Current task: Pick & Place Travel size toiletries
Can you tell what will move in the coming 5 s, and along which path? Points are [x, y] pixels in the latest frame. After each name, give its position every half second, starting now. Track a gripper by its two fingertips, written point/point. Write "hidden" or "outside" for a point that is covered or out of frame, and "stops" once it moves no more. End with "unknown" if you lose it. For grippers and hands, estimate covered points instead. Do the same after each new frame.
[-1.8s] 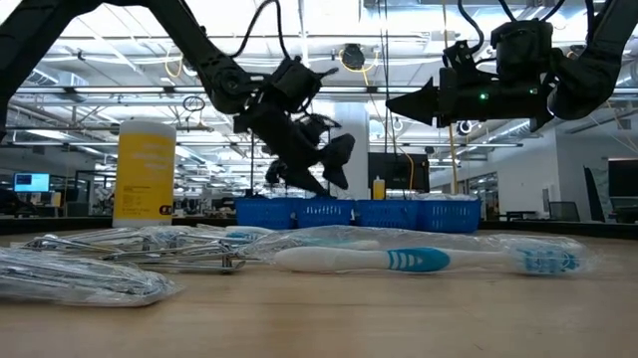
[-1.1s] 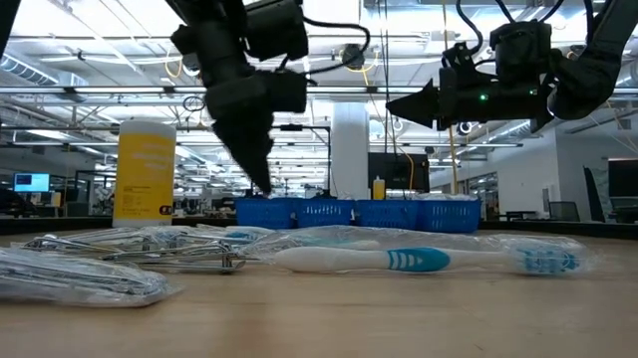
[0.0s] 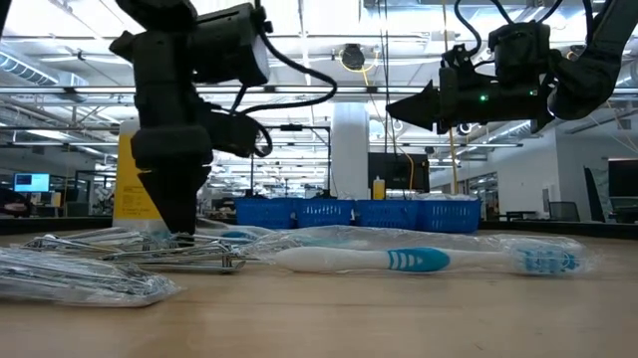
wrapped blue and white toothbrush: [223, 238] [234, 201] [244, 165] [254, 128] [311, 81] [336, 131] [333, 167] [332, 186] [332, 201] stops
blue plastic basket: [265, 214] [265, 214] [265, 214] [265, 214] [265, 214] [265, 214] [265, 214] [265, 214] [264, 213] [257, 213] [250, 214]
robot's left gripper: [187, 245]/[184, 249] [178, 252]/[176, 255] [202, 182]/[201, 181] [227, 140]/[228, 140] [287, 100]/[289, 99] [323, 151]/[325, 150] [324, 182]/[328, 180] [321, 182]/[335, 175] [322, 182]/[338, 175] [308, 200]/[324, 195] [318, 165]/[333, 160]
robot's right gripper: [394, 109]/[396, 113] [394, 112]/[396, 115] [394, 112]/[396, 116] [394, 113]/[396, 116] [394, 112]/[396, 116] [394, 112]/[396, 116] [394, 112]/[396, 115] [394, 113]/[396, 116] [394, 114]/[396, 117] [396, 123]/[399, 125] [396, 124]/[399, 127]

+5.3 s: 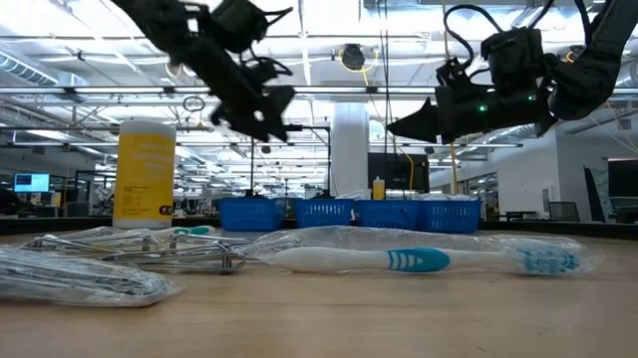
wrapped green and white toothbrush: [167, 235] [167, 235] [167, 235] [185, 222] [229, 190] [296, 121] [317, 147] [319, 174] hidden hidden hidden
wrapped blue and white toothbrush: [424, 257] [424, 257] [424, 257] [424, 257] [424, 257] [424, 257] [424, 257] [424, 257] [424, 257] [424, 257] [406, 256]
robot's left gripper: [271, 141]/[287, 140] [189, 186]/[203, 185] [156, 224]/[174, 232] [168, 246]/[176, 250] [208, 218]/[208, 218] [313, 90]/[313, 90] [320, 153]/[321, 153] [322, 177]/[323, 176] [321, 175]/[331, 170] [322, 115]/[330, 109] [307, 77]/[315, 69]
robot's right gripper: [396, 127]/[399, 129] [395, 122]/[396, 125] [394, 119]/[396, 123] [394, 120]/[396, 124] [394, 120]/[396, 124] [394, 119]/[396, 123] [394, 119]/[396, 123] [394, 119]/[396, 123] [394, 119]/[396, 123] [424, 96]/[412, 107] [525, 126]/[482, 150]

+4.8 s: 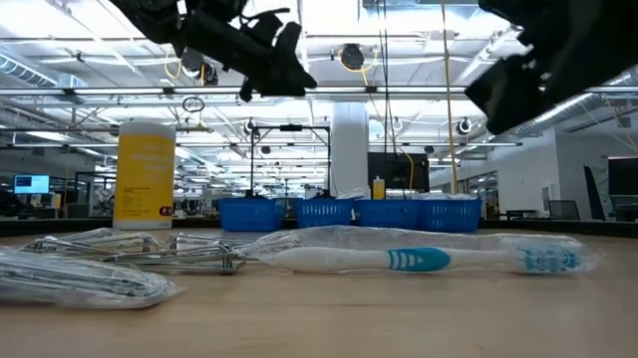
wrapped blue and white toothbrush: [424, 257] [379, 256] [371, 263] [371, 237] [361, 103] [367, 138] [346, 170] [337, 175] [330, 176] [321, 177] [327, 197]
robot's right gripper: [522, 74]/[483, 105] [535, 224]/[486, 226] [532, 233]/[495, 230] [481, 205]/[469, 203] [426, 109]/[423, 106] [412, 130]/[409, 127] [394, 151]/[390, 147] [381, 163]/[377, 160] [365, 153]/[357, 139] [357, 147]/[361, 135] [373, 158]/[380, 150]

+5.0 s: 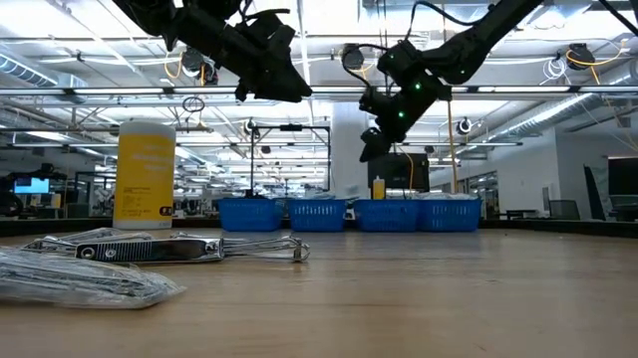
wrapped metal nail clipper: [88, 239] [88, 239] [88, 239] [88, 239] [88, 239] [88, 239] [88, 239] [139, 191] [204, 130] [242, 117] hidden
robot's left gripper: [303, 98]/[310, 93] [297, 110]/[304, 107] [272, 150]/[278, 146] [179, 178]/[186, 169] [82, 206]/[98, 198] [69, 234]/[92, 229] [49, 270]/[73, 270] [111, 256]/[114, 256] [224, 144]/[226, 143] [257, 126]/[259, 126] [264, 187]/[267, 187]
robot's right gripper: [373, 158]/[380, 150] [358, 148]/[365, 152] [355, 96]/[357, 108] [419, 45]/[427, 50] [439, 24]/[448, 29] [446, 6]/[456, 12] [445, 8]/[454, 15] [443, 13]/[451, 20] [441, 18]/[449, 27] stops

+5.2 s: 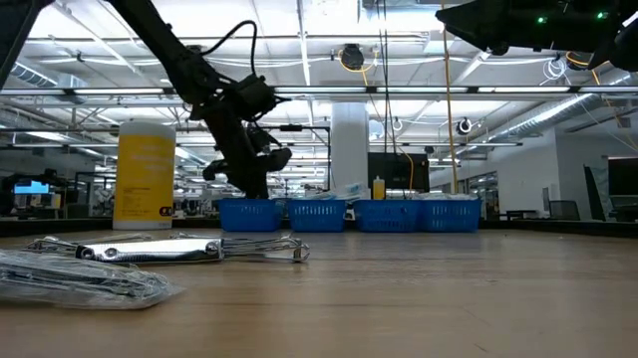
metal nail clipper: [207, 242] [207, 242] [207, 242] [207, 242] [207, 242] [207, 242] [207, 242] [209, 242] [239, 162] [240, 75] [239, 127]
robot's left gripper: [263, 197]/[267, 197] [259, 198]/[272, 197] [248, 148]/[264, 143] [230, 136]/[238, 117] [196, 217]/[195, 218] [198, 228]/[201, 229] [192, 263]/[190, 270] [183, 265]/[183, 270] [234, 174]/[235, 174] [243, 80]/[246, 80] [241, 125]/[244, 125]

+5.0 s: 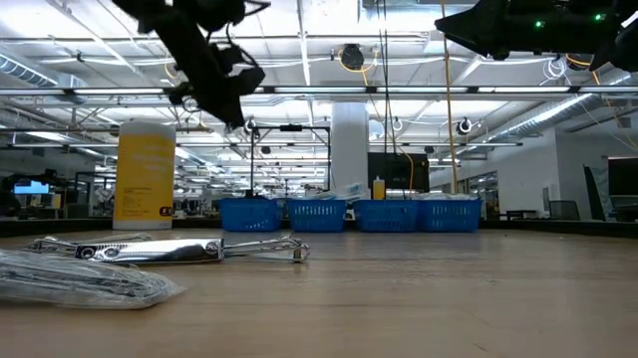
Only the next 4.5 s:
robot's left gripper: [241, 125]/[244, 125] [253, 180]/[256, 179] [256, 201]/[259, 201] [254, 202]/[261, 200] [256, 196]/[270, 192] [246, 133]/[248, 121] [145, 181]/[127, 167] [132, 255]/[114, 257] [116, 257]/[108, 266] [85, 265]/[97, 267]

